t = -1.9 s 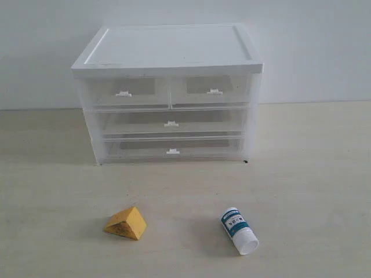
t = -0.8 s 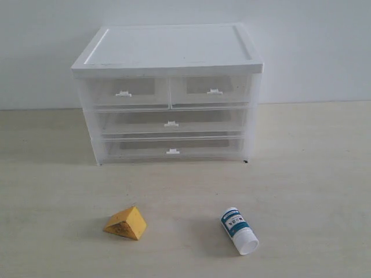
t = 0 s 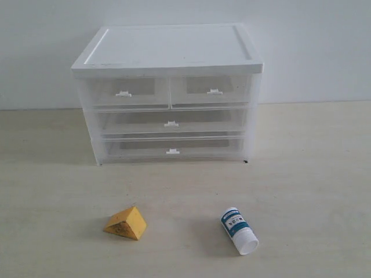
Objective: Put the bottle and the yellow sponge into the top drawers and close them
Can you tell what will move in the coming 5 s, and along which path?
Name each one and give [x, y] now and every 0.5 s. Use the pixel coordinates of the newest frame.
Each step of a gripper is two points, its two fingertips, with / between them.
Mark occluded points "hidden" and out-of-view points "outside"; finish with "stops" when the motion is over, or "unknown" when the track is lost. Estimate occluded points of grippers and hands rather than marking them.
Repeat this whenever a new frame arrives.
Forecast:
robot's left gripper: outside outside outside [9, 131]/[11, 129] [37, 165]/[39, 163] [38, 159]/[41, 158] [55, 155]/[57, 154] [75, 177]/[77, 176] [86, 150]/[89, 150] [112, 123]/[114, 122] [99, 119]/[101, 119]
robot's right gripper: outside outside outside outside outside outside outside [251, 163]/[251, 163] [246, 178]/[247, 178] [238, 170]/[238, 170] [238, 170]/[238, 170]

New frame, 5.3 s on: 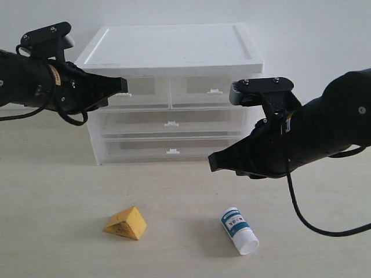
small clear plastic drawer: [211, 91] [211, 91] [211, 91] [211, 91] [211, 91] [211, 91] [211, 91] [210, 91] [209, 91] [208, 97] [209, 108]
robot's left gripper: [103, 102]/[105, 102] [107, 95]/[109, 95] [110, 96]/[112, 96] [110, 99]/[112, 99] stops
robot's right gripper: [238, 169]/[238, 169] [226, 161]/[226, 161] [250, 121]/[250, 121] [233, 114]/[233, 114] [218, 93]/[225, 107] [215, 88]/[221, 103] [213, 83]/[218, 96] [217, 91]/[217, 92] [213, 91]/[214, 92] [210, 104]/[210, 104] [212, 126]/[212, 126]

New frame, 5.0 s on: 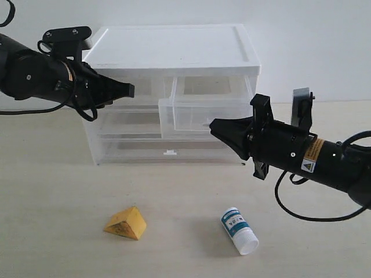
white bottle with teal label: [239, 231] [239, 231] [239, 231] [239, 231] [239, 232] [238, 234] [232, 198] [218, 106] [212, 69] [220, 112] [217, 120]
small clear plastic drawer: [209, 108] [210, 112] [212, 118] stops
robot's right gripper: [212, 126]/[212, 126] [212, 131]/[212, 131] [209, 133]/[214, 144] [202, 176]/[217, 186] [226, 210]/[247, 208] [228, 234]/[248, 224] [204, 258]/[218, 250] [163, 124]/[179, 122] [189, 63]/[207, 67] [198, 85]/[226, 88] [179, 58]/[210, 67]

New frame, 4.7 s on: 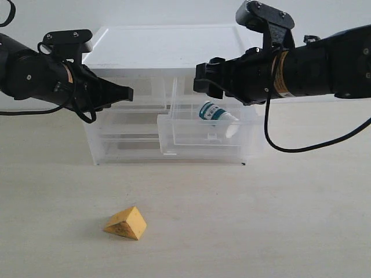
white bottle with teal label: [220, 119] [217, 120] [217, 120] [220, 114] [222, 102] [219, 89] [217, 84] stops
small clear plastic drawer: [212, 118] [212, 118] [212, 118] [214, 114] [215, 106] [212, 95] [210, 90] stops
robot's right gripper: [193, 84]/[222, 89] [145, 65]/[176, 76] [201, 139]/[232, 142] [209, 141]/[239, 142] [201, 115]/[231, 117] [192, 105]/[220, 106] [187, 92]/[215, 95] [182, 105]/[209, 108] [170, 125]/[192, 128] [193, 99]/[193, 99] [222, 90]/[222, 90]

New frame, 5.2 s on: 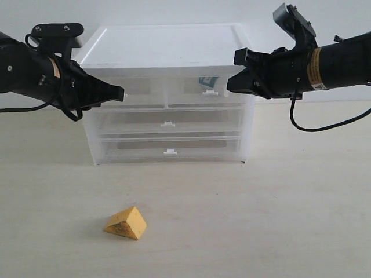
robot's left gripper: [97, 102]/[99, 103] [98, 97]/[100, 96] [117, 114]/[119, 113] [113, 99]/[114, 98] [112, 109]/[125, 92] [110, 98]/[123, 81] [112, 98]/[123, 82] [117, 106]/[128, 90] [120, 100]/[127, 89] [122, 100]/[125, 95] [128, 107]/[130, 104]
robot's right gripper: [227, 86]/[227, 86] [227, 82]/[227, 82] [221, 81]/[221, 81] [218, 83]/[218, 83] [217, 83]/[217, 83] [227, 83]/[227, 83] [227, 82]/[227, 82] [227, 82]/[227, 82] [227, 82]/[227, 82] [227, 82]/[227, 82] [220, 81]/[220, 81]

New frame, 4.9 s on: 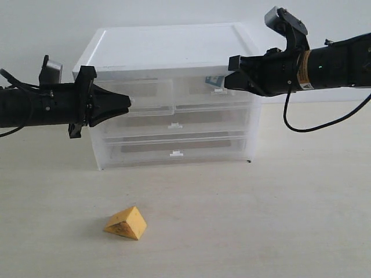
small clear plastic drawer: [128, 97] [125, 101] [121, 105] [115, 113] [112, 116] [111, 116] [109, 118] stops
robot's left gripper: [129, 107]/[130, 104] [128, 107]/[130, 104] [123, 114]/[124, 111] [116, 136]/[117, 133] [111, 141]/[113, 139] [111, 143]/[112, 140] [103, 152]/[114, 134] [97, 182]/[112, 168] [55, 239]/[81, 230] [61, 238]/[85, 229] [60, 208]/[84, 201]
robot's right gripper: [225, 81]/[226, 81] [194, 82]/[194, 82] [182, 79]/[182, 79] [180, 80]/[180, 80] [178, 81]/[178, 81] [177, 80]/[182, 82] [167, 107]/[178, 112] [176, 168]/[187, 167] [133, 216]/[163, 192] [130, 231]/[157, 206] [114, 241]/[140, 219]

